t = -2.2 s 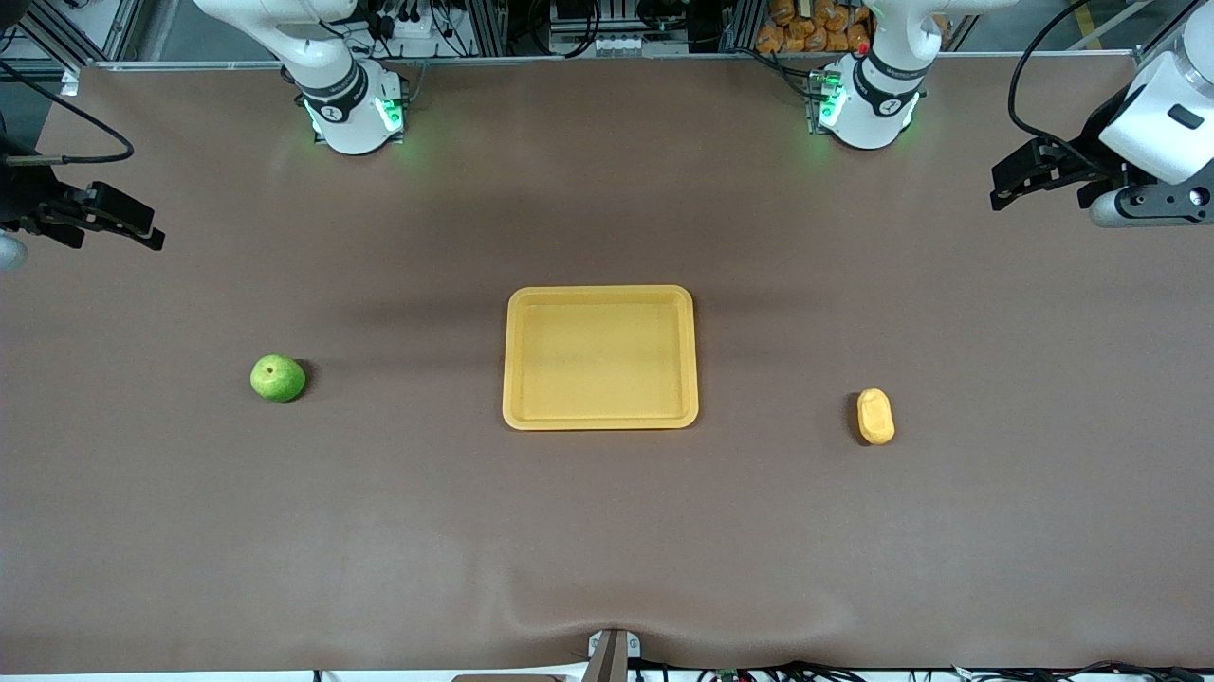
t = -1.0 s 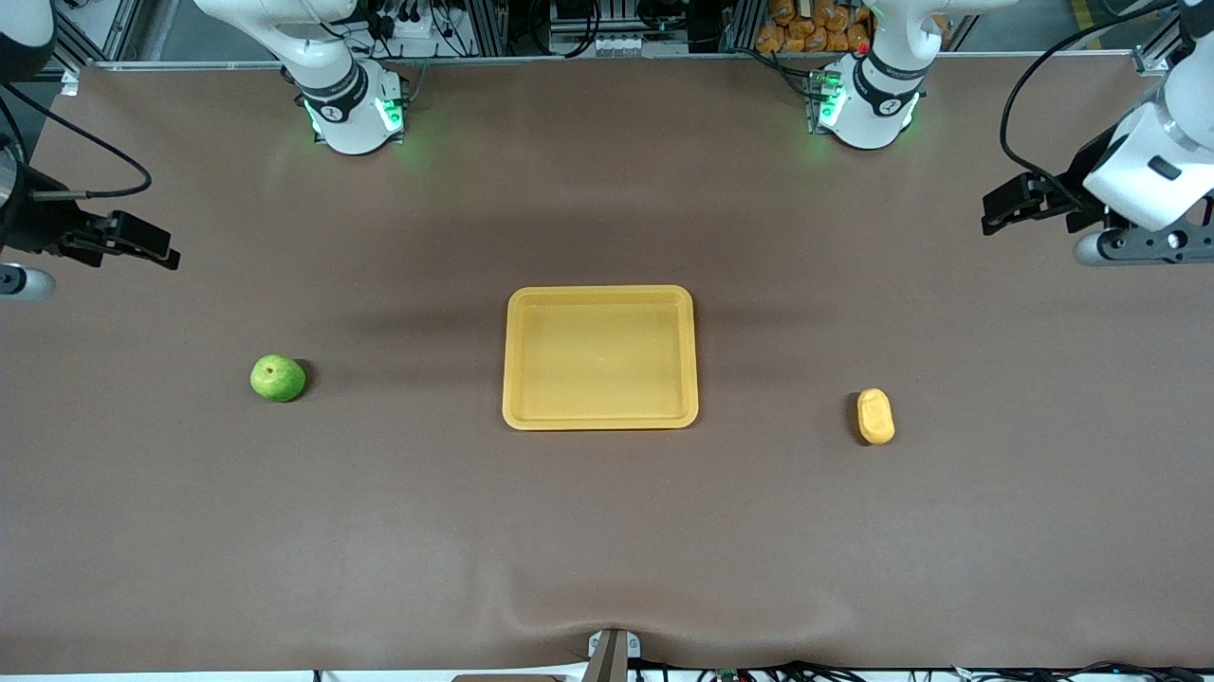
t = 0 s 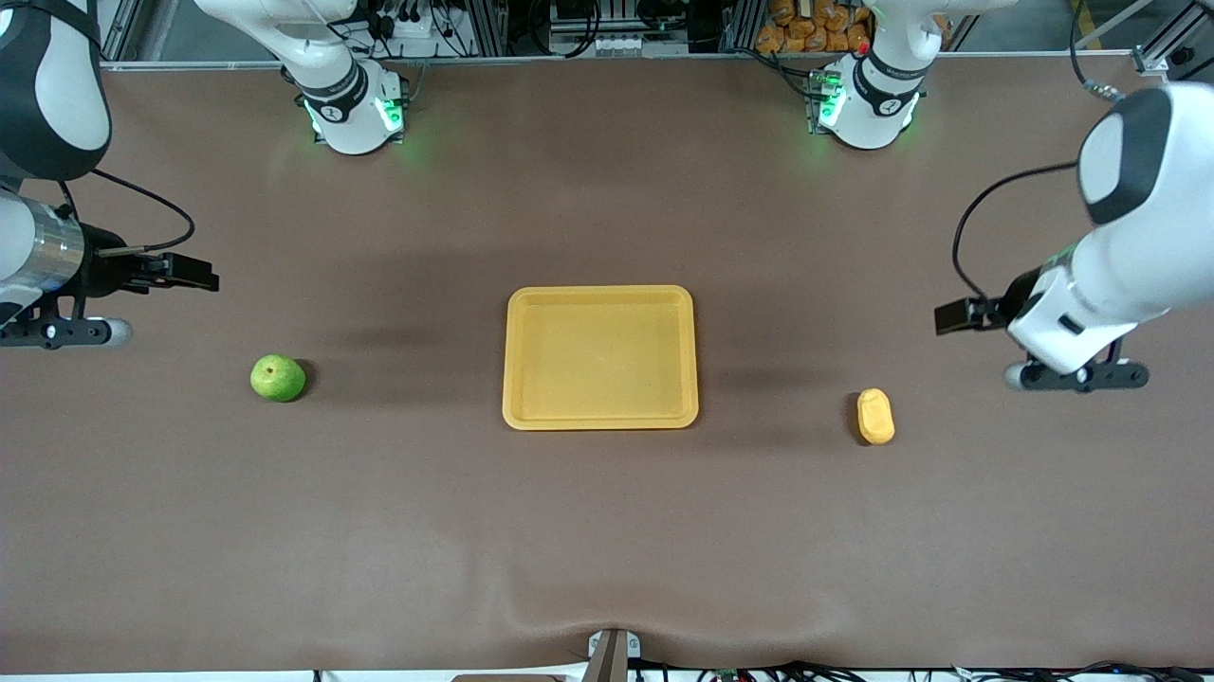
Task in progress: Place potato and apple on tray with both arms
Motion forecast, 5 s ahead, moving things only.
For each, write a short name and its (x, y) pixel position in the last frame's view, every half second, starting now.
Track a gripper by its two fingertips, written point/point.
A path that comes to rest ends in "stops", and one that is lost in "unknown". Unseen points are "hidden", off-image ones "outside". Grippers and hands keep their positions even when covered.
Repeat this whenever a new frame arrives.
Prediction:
yellow potato: (874, 415) (874, 415) (874, 415) (874, 415) (874, 417) (877, 418) (880, 419) (881, 421) (874, 424) (855, 419) (832, 412)
robot's left gripper: (947, 334)/(1016, 331) (910, 383)/(973, 381) (875, 398)/(931, 397) (862, 405)/(915, 406) (856, 415)/(906, 415) (866, 416)/(909, 417) (870, 417)/(905, 417) (872, 418)/(900, 418) (866, 420)/(895, 421) (858, 418)/(887, 418) (825, 410)/(855, 409)
robot's right gripper: (151, 286)/(215, 284) (154, 299)/(217, 297) (153, 333)/(212, 335) (144, 378)/(196, 387) (195, 387)/(242, 398) (226, 382)/(272, 393) (238, 380)/(283, 391) (255, 378)/(294, 387) (265, 385)/(301, 394) (252, 389)/(288, 399) (240, 387)/(277, 397)

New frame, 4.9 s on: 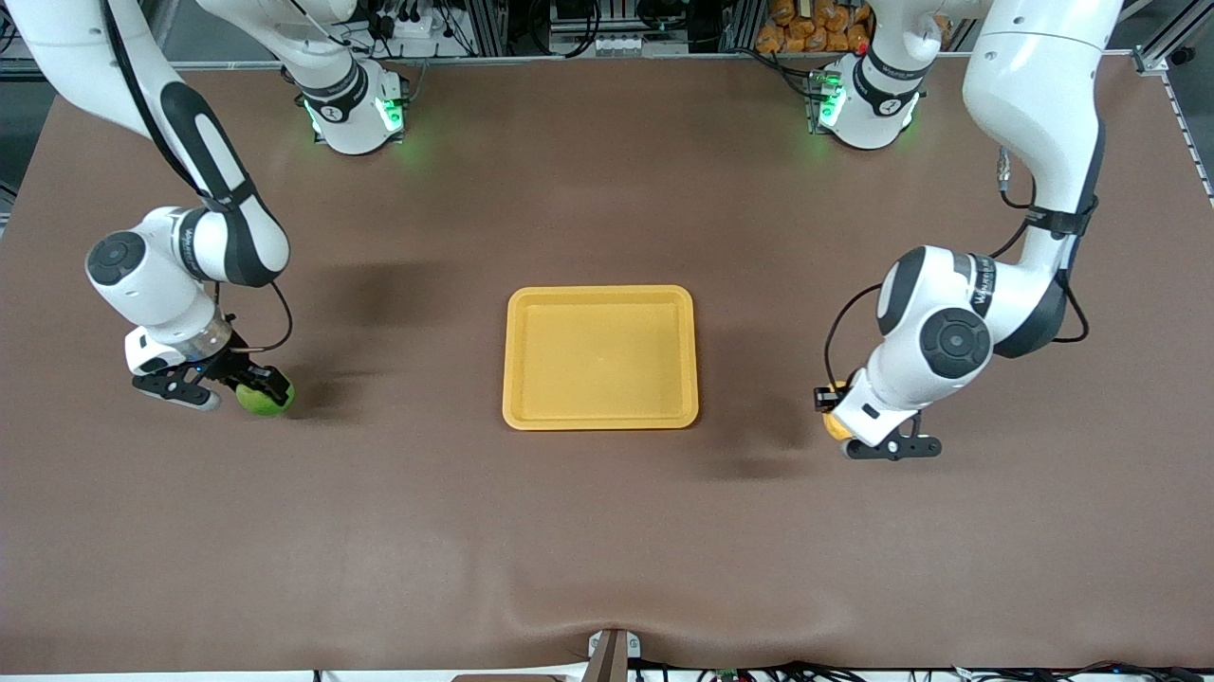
green apple: (264, 392) (277, 362) (351, 337) (402, 315) (440, 308) (477, 313) (506, 326) (530, 339) (545, 345) (558, 350) (557, 350)
yellow potato: (838, 415) (791, 394) hidden hidden hidden hidden hidden (666, 335) stops
robot's left gripper: (830, 412)/(860, 410) (780, 392)/(810, 389) (699, 360)/(728, 355) (659, 331)/(687, 327) (645, 317)/(672, 314) (651, 321)/(677, 318) (654, 331)/(680, 329) (652, 338)/(688, 335) (674, 374)/(726, 367) (749, 400)/(809, 396) (817, 398)/(882, 389)
robot's right gripper: (242, 391)/(279, 400) (259, 362)/(301, 367) (328, 340)/(373, 336) (388, 316)/(433, 305) (416, 317)/(459, 302) (458, 328)/(495, 300) (490, 344)/(512, 305) (530, 362)/(540, 322) (553, 361)/(560, 323) (555, 369)/(561, 330) (554, 372)/(562, 327)

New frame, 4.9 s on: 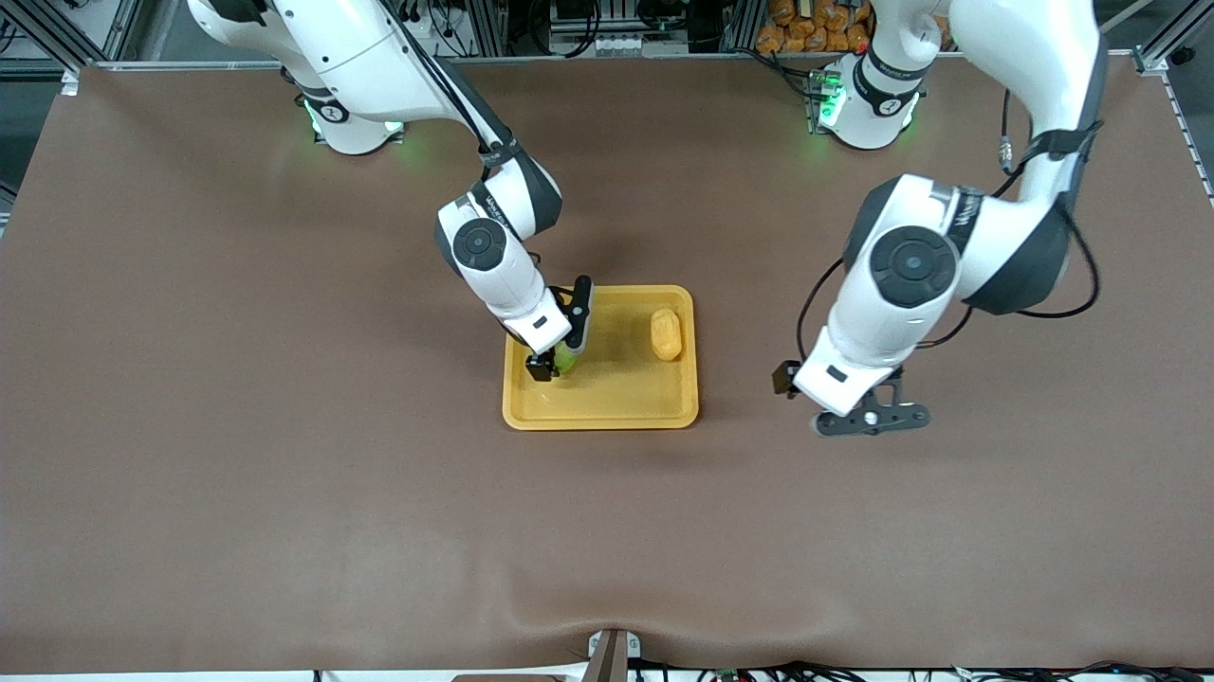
robot's left gripper: (797, 398)/(860, 391) (888, 387)/(958, 372) (940, 348)/(1017, 339) (958, 291)/(1039, 288) (977, 258)/(1061, 254) (996, 258)/(1079, 251) (989, 233)/(1070, 226) (1017, 210)/(1098, 200) stops
robot's right gripper: (554, 373)/(561, 328) (543, 364)/(551, 317) (505, 371)/(518, 321) (387, 398)/(420, 346) (214, 386)/(266, 341) (181, 309)/(244, 285) (91, 226)/(165, 225) (60, 214)/(136, 218) stops

